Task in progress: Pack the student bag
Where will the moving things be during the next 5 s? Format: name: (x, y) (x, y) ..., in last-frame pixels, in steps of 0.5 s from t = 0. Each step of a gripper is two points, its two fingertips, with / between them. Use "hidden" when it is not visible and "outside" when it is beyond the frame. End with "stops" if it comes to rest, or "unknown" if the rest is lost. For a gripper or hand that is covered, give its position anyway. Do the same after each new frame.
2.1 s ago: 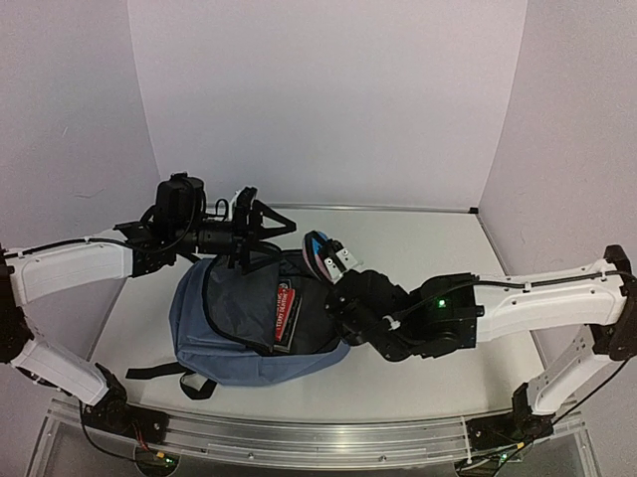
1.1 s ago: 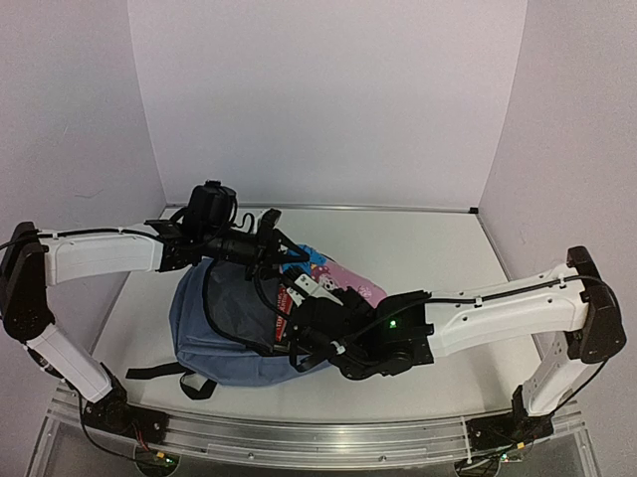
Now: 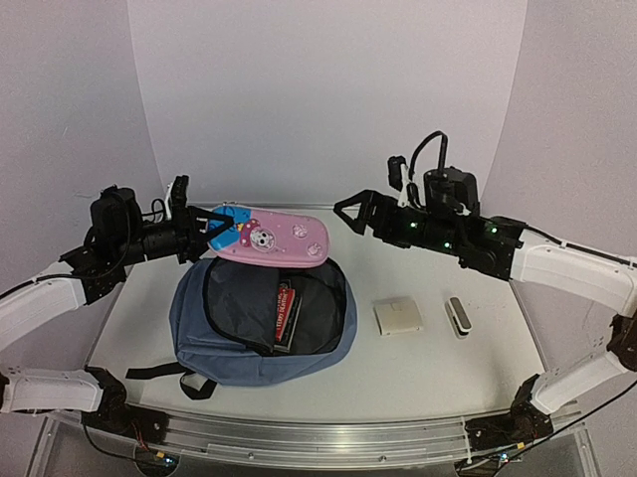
pink and blue pencil case: (268, 236) (277, 227) (280, 226) (284, 225) (304, 224) (338, 227) (336, 239) (324, 251) (311, 263) (269, 272) (256, 276)
robot's left gripper: (229, 227)/(231, 220) (230, 216)/(228, 210) (235, 216)/(233, 209) (237, 214)/(235, 208) (225, 250)/(239, 227) (192, 290)/(217, 268) (215, 287)/(223, 279) (215, 250)/(215, 249) (215, 237)/(215, 237) (223, 237)/(223, 237) (227, 243)/(228, 243)
robot's right gripper: (334, 210)/(364, 222) (330, 212)/(340, 228) (332, 220)/(335, 234) (332, 225)/(333, 231) (347, 228)/(349, 232) (376, 227)/(379, 231) (376, 237)/(379, 241) (363, 257)/(366, 261) (342, 258)/(346, 263) (295, 264)/(300, 269) (285, 274)/(303, 286)

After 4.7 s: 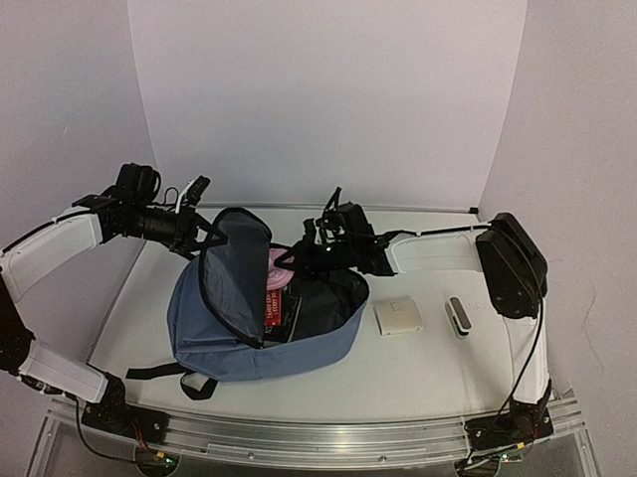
robot's left gripper: (226, 240)/(226, 239) (227, 243)/(227, 243) (227, 243)/(227, 243) (229, 246)/(229, 246) (235, 248)/(235, 248) (292, 260)/(292, 260) (322, 284)/(345, 277) (214, 253)/(241, 233) (164, 303)/(192, 277) (164, 326)/(181, 307) (168, 326)/(180, 312)
robot's right gripper: (277, 266)/(282, 270) (290, 272)/(309, 284) (286, 270)/(296, 276) (270, 276)/(279, 280) (308, 244)/(330, 254) (388, 240)/(413, 254) (412, 249)/(437, 263) (380, 244)/(401, 249) (260, 326)/(280, 320) (243, 353)/(262, 345) (243, 354)/(260, 345)

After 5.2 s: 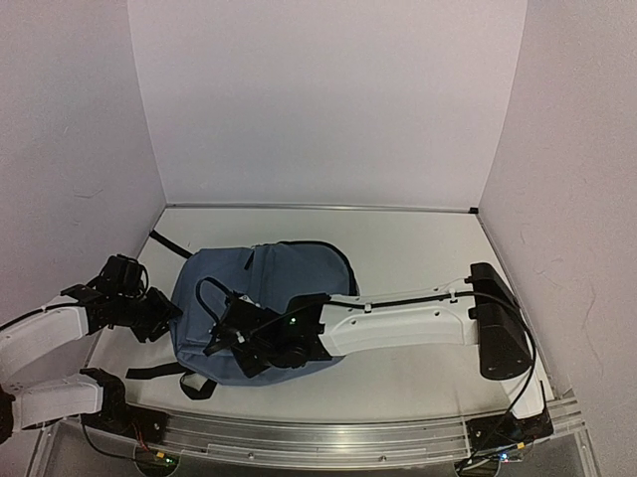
blue backpack: (261, 315) (262, 314) (262, 313) (261, 311) (256, 306) (252, 288) (254, 278) stops
robot's left gripper: (169, 325)/(180, 312) (173, 323)/(179, 316) (176, 320)/(177, 320) (175, 316)/(175, 316) (170, 301)/(170, 301) (179, 265)/(179, 265) (177, 241)/(191, 230) (157, 274)/(173, 252) (179, 316)/(193, 294) (192, 315)/(199, 302) (196, 309)/(196, 309)
robot's right gripper: (243, 355)/(259, 346) (248, 352)/(257, 347) (259, 346)/(259, 346) (271, 333)/(271, 333) (283, 329)/(283, 329) (302, 317)/(302, 317) (305, 313)/(305, 313) (299, 314)/(299, 314) stops

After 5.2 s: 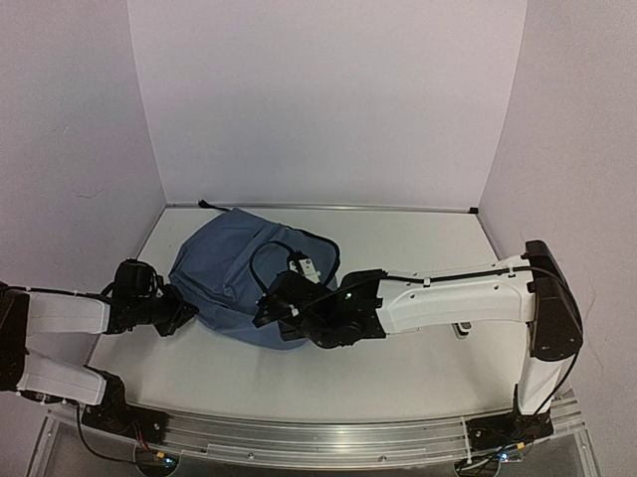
blue backpack: (254, 278) (247, 275) (239, 271) (241, 272) (242, 273) (242, 274) (243, 274) (244, 276) (245, 278) (247, 282) (249, 289)
robot's left gripper: (195, 309)/(195, 309) (183, 300)/(184, 300) (172, 298)/(172, 297) (156, 260)/(173, 241) (239, 264)/(258, 261) (273, 285)/(293, 292) (288, 294)/(294, 296) (293, 302)/(293, 303) (294, 308)/(295, 308) (295, 319)/(296, 320) (285, 335)/(286, 336)
robot's right gripper: (295, 312)/(295, 312) (316, 288)/(316, 288) (327, 263)/(327, 263) (326, 265)/(326, 265) (311, 265)/(311, 265) (312, 266)/(312, 266) (311, 263)/(311, 263) (307, 260)/(307, 260) (314, 261)/(314, 261) (323, 258)/(323, 258) (332, 252)/(332, 252)

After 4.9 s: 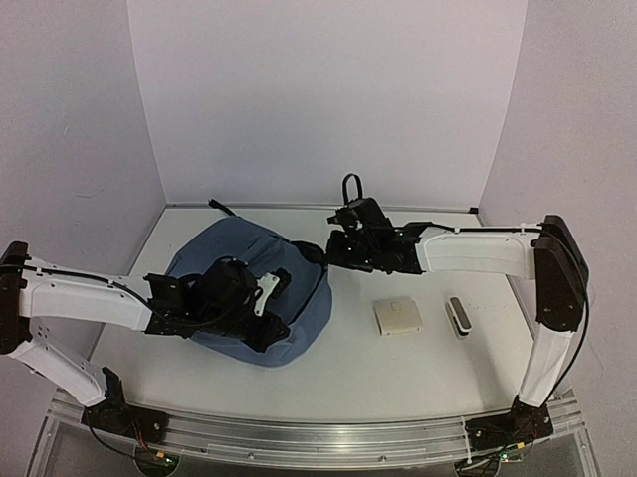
blue backpack: (249, 289) (249, 291) (250, 294) (252, 297) (256, 302) (259, 306) (261, 309) (263, 313) stops
robot's left gripper: (286, 334)/(287, 334) (282, 308)/(305, 318) (293, 297)/(319, 307) (313, 298)/(317, 299) (318, 312)/(319, 312) (322, 335)/(323, 336) (320, 352)/(321, 353) (314, 351)/(329, 357) (312, 315)/(334, 316) (328, 315)/(336, 315) (330, 318)/(331, 318)
robot's right gripper: (334, 251)/(334, 251) (323, 267)/(323, 267) (325, 266)/(325, 266) (327, 266)/(327, 266) (332, 266)/(332, 266) (338, 274)/(338, 274) (332, 279)/(332, 279) (329, 278)/(329, 278) (330, 274)/(330, 274) (332, 274)/(332, 274) (337, 272)/(337, 272)

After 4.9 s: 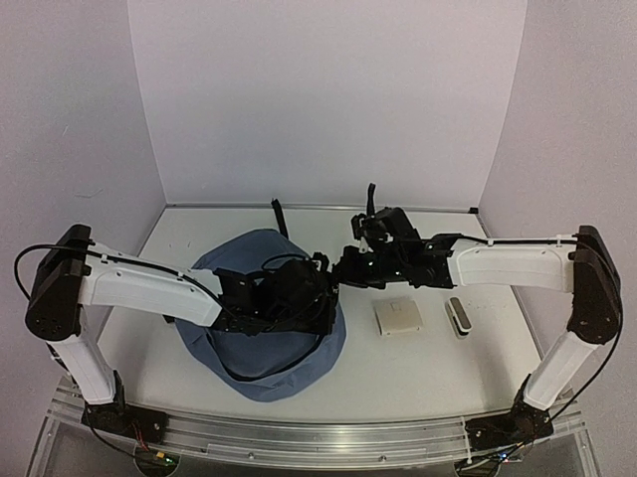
blue backpack: (263, 314) (260, 318) (261, 324) (261, 324) (264, 317) (269, 313) (271, 307) (271, 307) (275, 300) (286, 281) (289, 278)
robot's left gripper: (332, 316)/(333, 316) (324, 326)/(325, 326) (326, 342)/(327, 343) (325, 341)/(326, 342) (332, 314)/(333, 314) (342, 272)/(363, 272) (241, 226)/(274, 221) (189, 243)/(218, 233) (183, 250)/(212, 242) (184, 276)/(212, 262) (192, 272)/(209, 259)
robot's right gripper: (335, 271)/(335, 271) (330, 274)/(330, 274) (320, 269)/(320, 269) (316, 273)/(316, 273) (355, 204)/(384, 220) (394, 221)/(423, 241) (366, 271)/(390, 284) (345, 315)/(361, 321) (349, 316)/(349, 316) (365, 243)/(368, 244) (384, 221)/(400, 228)

